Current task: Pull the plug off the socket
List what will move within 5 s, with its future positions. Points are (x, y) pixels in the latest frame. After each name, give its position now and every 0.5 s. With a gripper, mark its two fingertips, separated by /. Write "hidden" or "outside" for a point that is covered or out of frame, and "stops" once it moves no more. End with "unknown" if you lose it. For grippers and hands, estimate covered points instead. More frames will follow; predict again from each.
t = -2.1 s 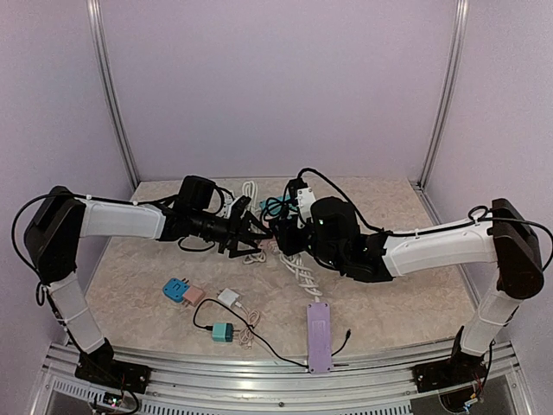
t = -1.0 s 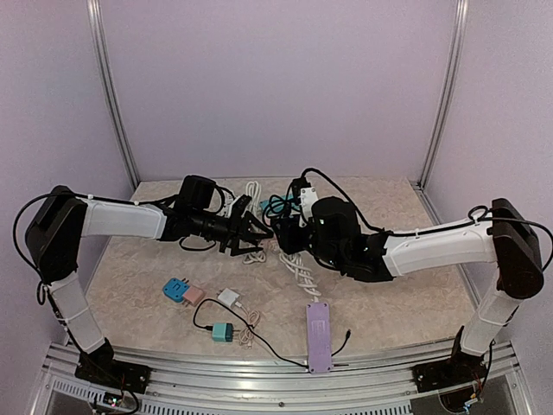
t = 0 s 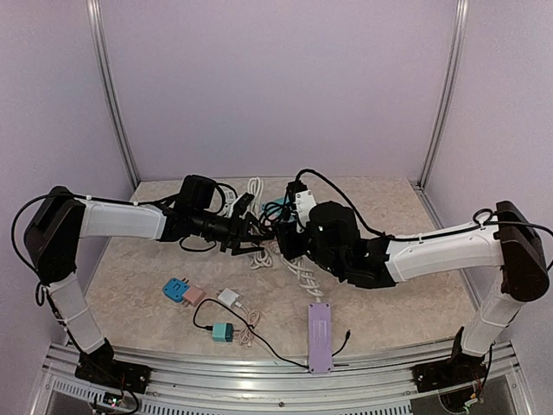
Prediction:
pink cube socket: (276, 237) (269, 230) (262, 224) (251, 208) (248, 205) (248, 207) (247, 208) (247, 209) (246, 210) stops
light blue charger with black cable: hidden hidden hidden hidden (365, 249) (371, 262) stops
purple power strip: (320, 337) (312, 334) (305, 331) (275, 323) (264, 321) stops
white plug with bundled cord: (296, 268) (285, 263) (273, 259) (253, 247) (247, 245) stops
robot's left gripper: (263, 246)/(272, 236) (255, 244)/(265, 234) (253, 243)/(263, 233) (231, 215)/(240, 205) (230, 215)/(238, 205) (229, 217)/(237, 207) (228, 217)/(236, 207) stops
robot's right gripper: (272, 225)/(288, 219) (261, 207)/(279, 202) (267, 203)/(285, 199) (342, 191)/(358, 191) (361, 244)/(374, 246) (367, 256)/(379, 258) (365, 247)/(389, 250) (359, 221)/(381, 224) (277, 222)/(303, 219) (231, 236)/(256, 225) (230, 231)/(252, 220)

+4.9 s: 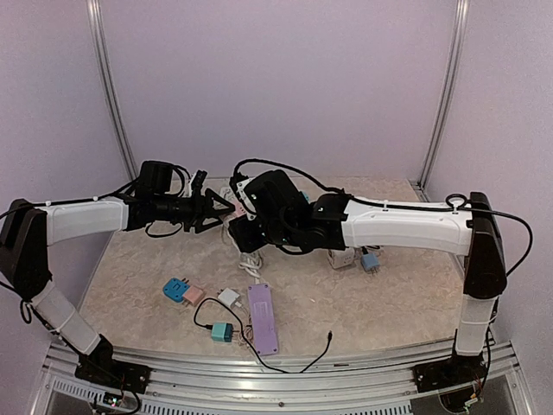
pink cube socket: (242, 208) (242, 208) (243, 210) (243, 211) (244, 212) (257, 214) (255, 214) (254, 224) (252, 228) stops
purple power strip: (263, 319) (264, 320) (264, 322) (264, 322) (261, 328) (267, 325) (268, 325) (272, 333) stops
white plug with bundled cord: (245, 246) (245, 246) (245, 247) (245, 247) (245, 250) (260, 247) (260, 244) (263, 250) stops
teal power strip: (285, 205) hidden hidden hidden hidden (283, 206) (283, 206) (283, 206) (280, 209) (278, 211) (276, 212)
robot's left gripper: (225, 219)/(234, 208) (225, 220)/(235, 209) (227, 222)/(236, 212) (226, 223)/(236, 213) (226, 223)/(236, 213) (227, 197)/(237, 185) (231, 222)/(237, 208) (234, 216)/(241, 197) (244, 232)/(253, 212) (253, 237)/(260, 217) (256, 232)/(261, 213)
robot's right gripper: (230, 232)/(251, 222) (232, 230)/(250, 220) (232, 229)/(247, 219) (229, 230)/(237, 224) (234, 227)/(238, 224) (260, 222)/(263, 221) (262, 216)/(265, 215) (261, 224)/(263, 223) stops

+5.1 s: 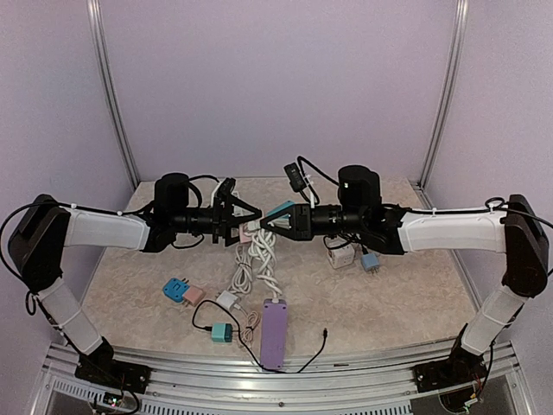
pink cube socket: (251, 229) (252, 232) (250, 237) (251, 245) (251, 252) (251, 253) (251, 255) (251, 256) (251, 258) stops
purple power strip: (273, 335) (275, 336) (278, 337) (279, 338) (279, 339) (279, 339) (279, 342) (283, 345) stops
white plug with bundled cord: (264, 252) (266, 255) (268, 259) (269, 267) (270, 273) (270, 274) (270, 278) stops
teal power strip: (275, 213) (275, 214) (273, 215) (271, 219) stops
robot's left gripper: (256, 231)/(261, 214) (255, 231)/(261, 217) (247, 235)/(255, 224) (246, 244)/(254, 237) (245, 247)/(252, 239) (244, 247)/(252, 240) (243, 249)/(254, 238) (246, 251)/(255, 243) stops
robot's right gripper: (261, 224)/(262, 223) (264, 226)/(265, 225) (265, 223)/(274, 216) (264, 238)/(278, 224) (259, 257)/(270, 243) (260, 260)/(265, 251) (261, 262)/(264, 257) stops

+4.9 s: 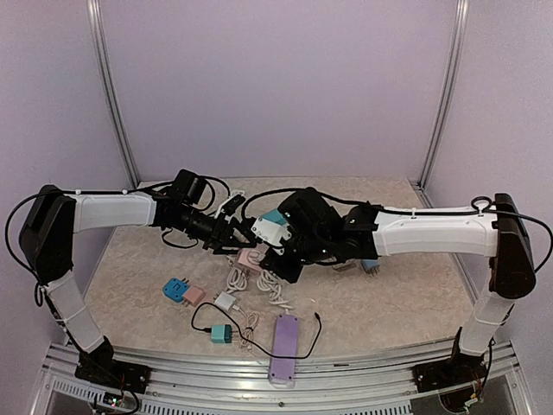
pink cube socket: (251, 261) (248, 261) (250, 259) (251, 258) (251, 257) (247, 256) (246, 256) (246, 256) (246, 253) (242, 244) (240, 239)
purple power strip: (284, 348) (284, 348) (283, 348) (283, 349) (283, 349) (283, 346) (283, 345) (284, 345) (287, 337) (295, 313) (298, 309)
white plug with bundled cord: (270, 282) (269, 282) (269, 280) (268, 279) (268, 278) (266, 276) (266, 275) (266, 273) (272, 262) (288, 237) (299, 239)
robot's left gripper: (246, 251)/(254, 245) (245, 251)/(253, 244) (245, 250)/(253, 243) (247, 250)/(255, 243) (246, 248)/(254, 241) (242, 245)/(250, 238) (242, 245)/(250, 238) (242, 244)/(249, 239) (242, 244)/(249, 239) (235, 236)/(242, 231) (234, 232)/(240, 227)
robot's right gripper: (261, 266)/(264, 260) (260, 265)/(263, 259) (261, 262)/(265, 256) (263, 261)/(266, 256) (261, 261)/(265, 256) (258, 259)/(262, 252) (258, 259)/(261, 252) (262, 254)/(265, 248) (262, 251)/(266, 245) (286, 217)/(290, 212) (299, 219)/(304, 217)

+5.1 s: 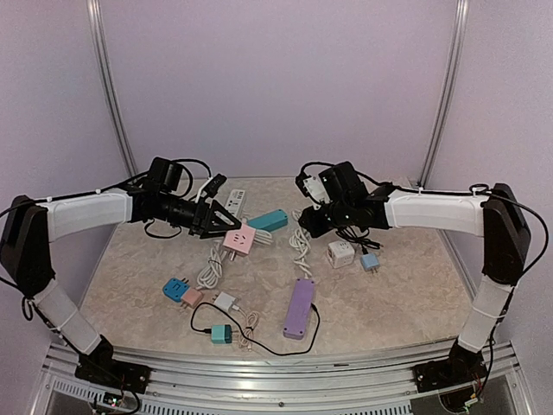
pink cube socket: (239, 239) (228, 226) (218, 216) (217, 215) (218, 216) (218, 215) (226, 230) (229, 239) (234, 246) (239, 266) (248, 256)
white plug with bundled cord: (300, 240) (304, 247) (307, 251) stops
teal power strip: (265, 222) (259, 225) (253, 228) (251, 229) (251, 230) (252, 232) (257, 237) (258, 237) (260, 238) (261, 235) (269, 226)
white power strip: (234, 203) (232, 203) (231, 202) (231, 202) (232, 203) (233, 205) (237, 214) (239, 217) (240, 219) (240, 218) (241, 214)
robot's left gripper: (234, 231)/(239, 226) (230, 225)/(235, 220) (211, 208)/(216, 203) (210, 207)/(215, 202) (212, 210)/(216, 203) (215, 208)/(215, 199) (227, 220)/(223, 213) (232, 228)/(226, 223) (237, 232)/(231, 227) (233, 217)/(233, 218) (224, 204)/(239, 212)
robot's right gripper: (301, 222)/(306, 219) (304, 229)/(310, 228) (294, 224)/(314, 220) (299, 199)/(320, 194) (279, 201)/(294, 188) (255, 223)/(267, 204) (253, 226)/(264, 206) (261, 247)/(271, 224) (253, 240)/(256, 232) (257, 236)/(260, 232) (267, 227)/(271, 224)

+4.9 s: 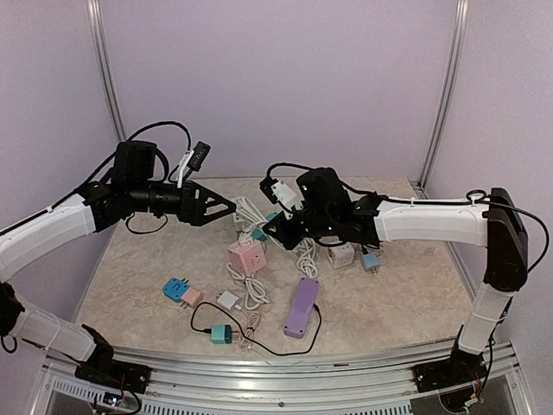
pink cube socket: (247, 257) (251, 250) (253, 248) (253, 247) (254, 247) (256, 248) (255, 258) (252, 277) (249, 280) (247, 281) (245, 283)
teal power strip: (269, 227) (272, 221) (273, 219) (274, 218) (275, 219) (278, 220) (279, 225) (278, 233) stops
white power strip: (241, 214) (244, 210) (245, 210) (245, 211) (246, 213) (248, 216) (250, 221) (253, 230) (254, 233) stops
robot's left gripper: (222, 200)/(235, 208) (221, 238)/(241, 239) (227, 244)/(249, 245) (234, 246)/(254, 248) (241, 242)/(256, 245) (244, 241)/(255, 245) (246, 252)/(252, 256) (248, 266)/(252, 276) (246, 262)/(249, 273) (244, 264)/(247, 276) (243, 266)/(246, 278)
robot's right gripper: (266, 228)/(270, 225) (269, 221)/(274, 218) (270, 219)/(275, 217) (270, 218)/(274, 215) (269, 218)/(273, 216) (274, 219)/(278, 217) (282, 210)/(296, 195) (265, 240)/(267, 229) (263, 253)/(263, 244) (259, 260)/(259, 254) (257, 258)/(257, 255)

